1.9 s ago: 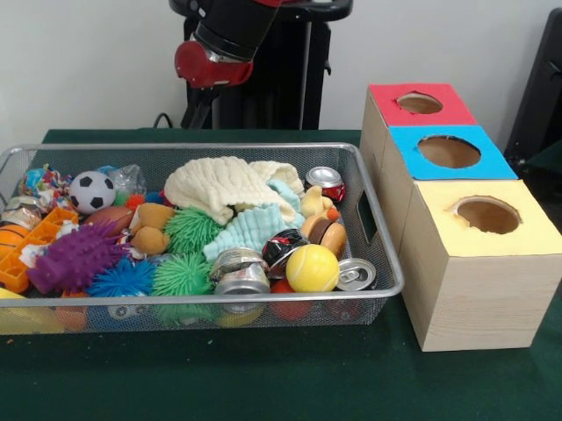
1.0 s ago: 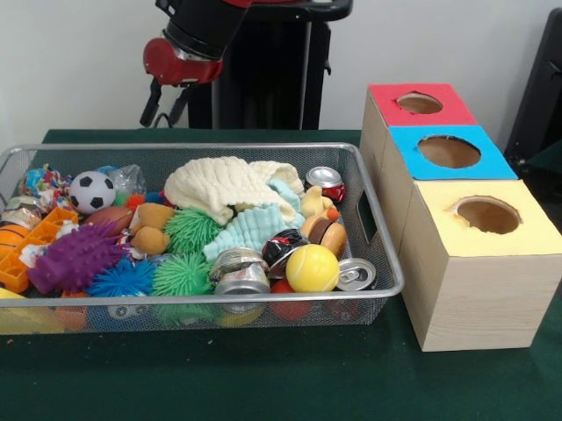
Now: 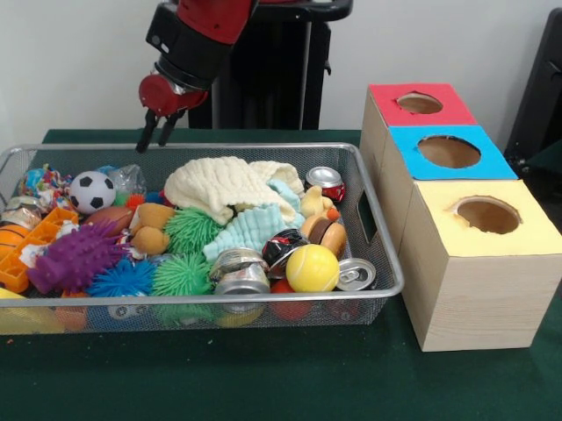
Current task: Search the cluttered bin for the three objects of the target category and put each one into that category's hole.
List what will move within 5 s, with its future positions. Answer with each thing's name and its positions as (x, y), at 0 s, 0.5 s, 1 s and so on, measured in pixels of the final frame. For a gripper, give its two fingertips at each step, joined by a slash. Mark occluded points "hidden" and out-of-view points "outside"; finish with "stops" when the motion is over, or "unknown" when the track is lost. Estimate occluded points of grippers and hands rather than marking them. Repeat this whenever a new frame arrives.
gripper: (160, 145)/(145, 152) (168, 152)/(155, 159) (152, 171)/(142, 178) (135, 179)/(126, 187) (132, 177)/(123, 186) (132, 179)/(123, 187) (132, 180)/(123, 188) (132, 177)/(123, 185) (131, 176)/(121, 184) (131, 177)/(121, 185) (131, 182)/(122, 190)

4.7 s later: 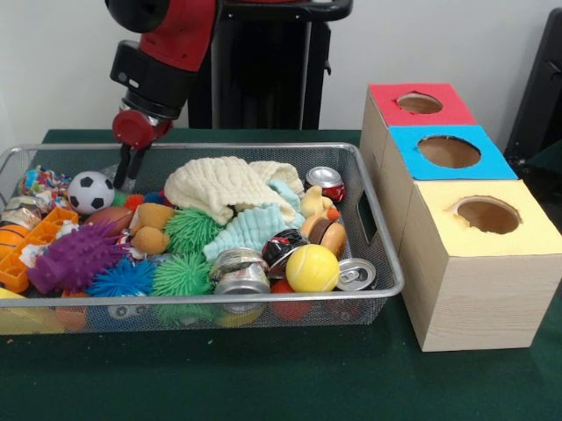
gripper: (132, 179)/(122, 187) (132, 182)/(123, 191) (132, 184)/(123, 192) (132, 184)/(122, 192) (131, 184)/(121, 192) (131, 183)/(120, 190) (131, 180)/(119, 187) (137, 182)/(124, 189) (151, 186)/(138, 193) stops

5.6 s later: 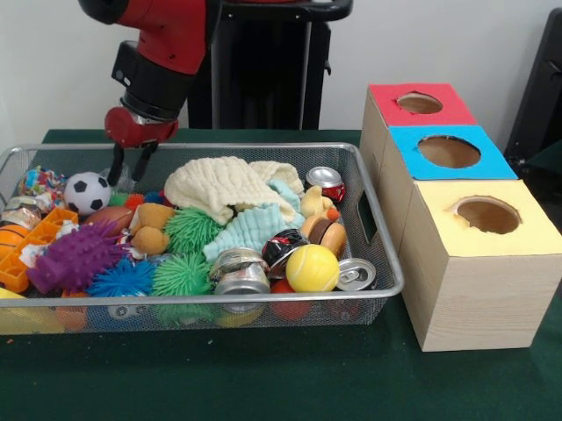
gripper: (133, 180)/(116, 185) (127, 173)/(107, 177) (127, 173)/(105, 177) (127, 175)/(105, 179) (127, 178)/(105, 182) (126, 179)/(103, 183) (127, 181)/(104, 185) (127, 181)/(104, 186) (127, 181)/(104, 186) (131, 177)/(111, 182) (131, 169)/(118, 176)

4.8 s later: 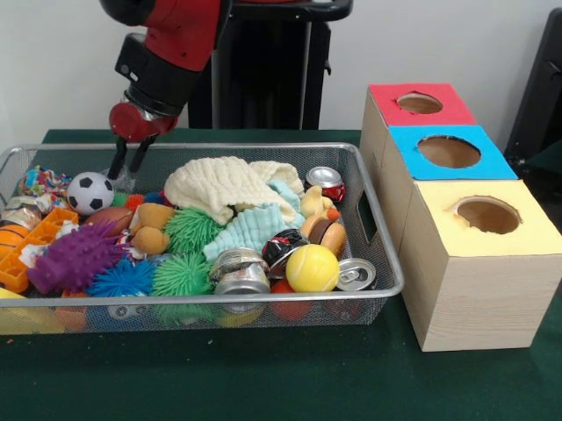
small soccer ball: (90, 194) (90, 194) (90, 194) (90, 194) (88, 194) (84, 196) (88, 191) (110, 183) (155, 179) (165, 184) (166, 184)
clear plastic wrapper with blue label: (112, 182) (112, 182) (112, 182) (111, 182) (109, 183) (106, 186) (104, 186) (102, 194) stops
gripper: (131, 172)/(117, 178) (124, 160)/(114, 167) (124, 159)/(119, 167) (125, 168)/(119, 176) (122, 169)/(116, 177) (112, 171)/(103, 178) (110, 170)/(93, 172) (102, 182)/(86, 185) (103, 189)/(90, 195) (101, 190)/(88, 196) (109, 191)/(95, 195)

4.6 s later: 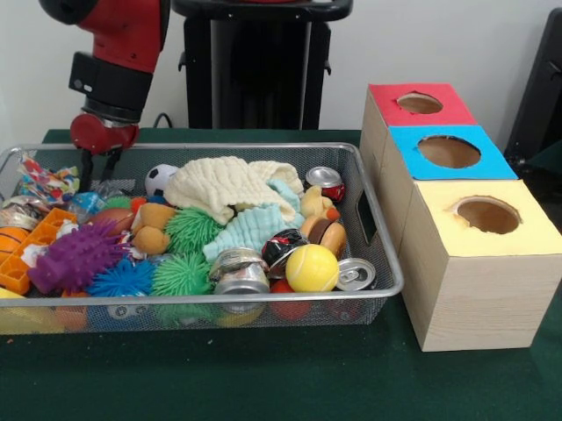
clear plastic wrapper with blue label: (98, 198) (104, 198) (109, 197) (114, 194) (120, 187) (120, 183) stops
colorful polka-dot wrapper: (47, 182) (51, 183) (55, 184) (67, 181) (78, 177) (73, 179) stops
gripper: (101, 191)/(87, 196) (112, 191)/(98, 195) (122, 190)/(106, 193) (130, 186)/(115, 189) (130, 180)/(121, 182) (126, 175)/(126, 175) (147, 163)/(147, 163) (159, 147)/(159, 147) (159, 147)/(159, 147) (162, 154)/(162, 154) (164, 157)/(164, 157)

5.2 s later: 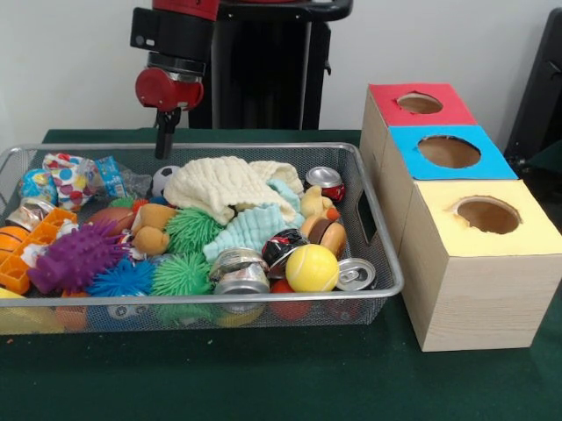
gripper: (163, 157)/(163, 157) (161, 158)/(161, 158) (161, 158)/(161, 158) (174, 163)/(161, 167) (177, 165)/(164, 169) (177, 163)/(164, 166) (172, 157)/(160, 158) (154, 158)/(144, 159) (137, 172)/(130, 175) (125, 191)/(118, 194) (98, 200)/(91, 207)

